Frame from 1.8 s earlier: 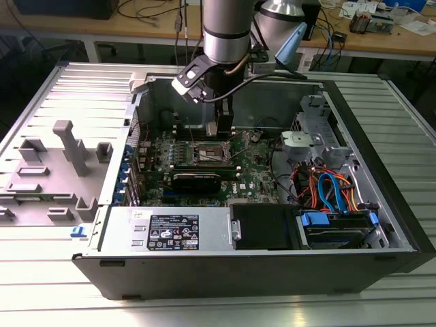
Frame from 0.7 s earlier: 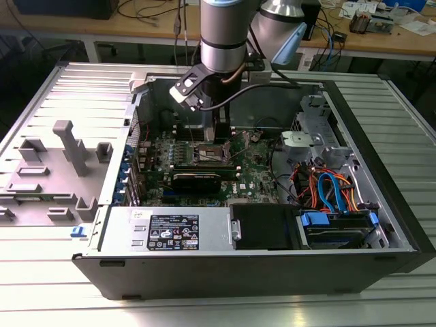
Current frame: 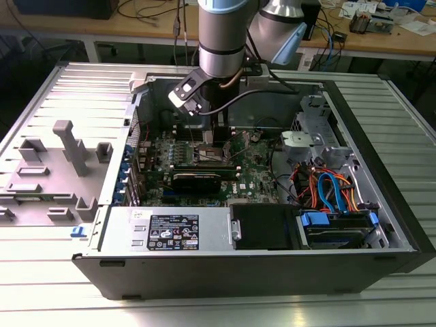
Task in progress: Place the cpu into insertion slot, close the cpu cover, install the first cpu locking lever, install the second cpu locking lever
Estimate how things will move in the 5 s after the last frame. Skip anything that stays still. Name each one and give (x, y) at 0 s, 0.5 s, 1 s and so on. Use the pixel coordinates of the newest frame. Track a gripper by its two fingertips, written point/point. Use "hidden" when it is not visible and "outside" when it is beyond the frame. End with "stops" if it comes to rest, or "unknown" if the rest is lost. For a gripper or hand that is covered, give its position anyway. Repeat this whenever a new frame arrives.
silver square CPU: (213, 138) (213, 140) (212, 141) (212, 142) (211, 143) (211, 145) (210, 147) (210, 148) stops
gripper: (218, 145)/(217, 132) (217, 148)/(216, 134) (216, 150)/(215, 136) (216, 151)/(215, 137) (216, 151)/(215, 137) (215, 152)/(214, 139) (214, 154)/(213, 141) (214, 156)/(213, 142) (214, 157)/(213, 143) stops

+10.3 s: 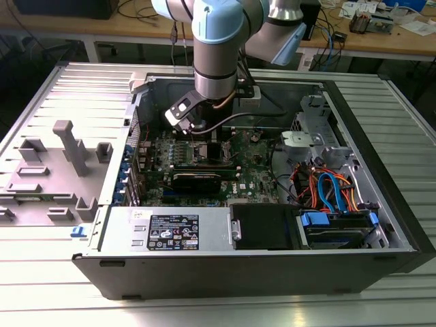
gripper: (213, 161)/(213, 143) (213, 161)/(213, 143) (213, 157)/(213, 139) (213, 152)/(213, 141) (213, 147)/(213, 146) (213, 147)/(213, 146) (214, 146)/(214, 146) (214, 146)/(214, 146) (214, 143)/(214, 143) stops

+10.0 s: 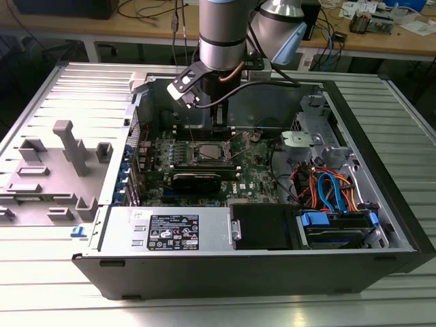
gripper: (217, 136)/(217, 136) (217, 136)/(217, 136) (217, 136)/(217, 136) (218, 133)/(218, 133) (218, 133)/(218, 132) (218, 133)/(218, 132) (218, 133)/(218, 132) (218, 129)/(218, 129) stops

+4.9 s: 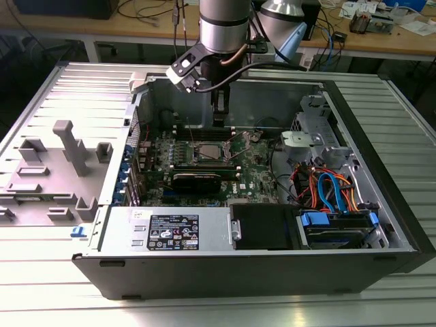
gripper: (218, 126)/(218, 126) (219, 126)/(219, 126) (220, 126)/(220, 126) (222, 126)/(222, 126) (223, 126)/(223, 126) (225, 126)/(225, 126) (226, 126)/(226, 126) (227, 126)/(227, 126) (228, 126)/(228, 126) stops

